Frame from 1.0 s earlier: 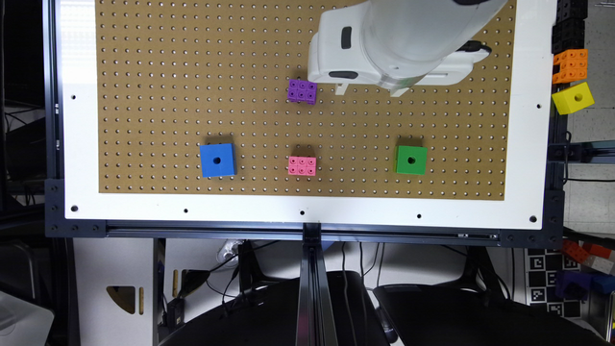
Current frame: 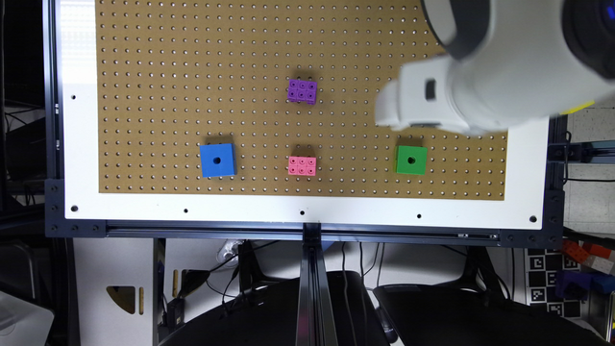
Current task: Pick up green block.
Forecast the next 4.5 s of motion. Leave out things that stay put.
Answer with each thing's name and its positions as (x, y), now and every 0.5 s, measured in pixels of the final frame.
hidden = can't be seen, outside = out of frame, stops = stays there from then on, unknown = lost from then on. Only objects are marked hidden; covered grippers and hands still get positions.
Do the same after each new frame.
gripper: (430, 130) (433, 142) (423, 143) (415, 145) (418, 156) (412, 166) (409, 166) (411, 165) (413, 167) (422, 167)

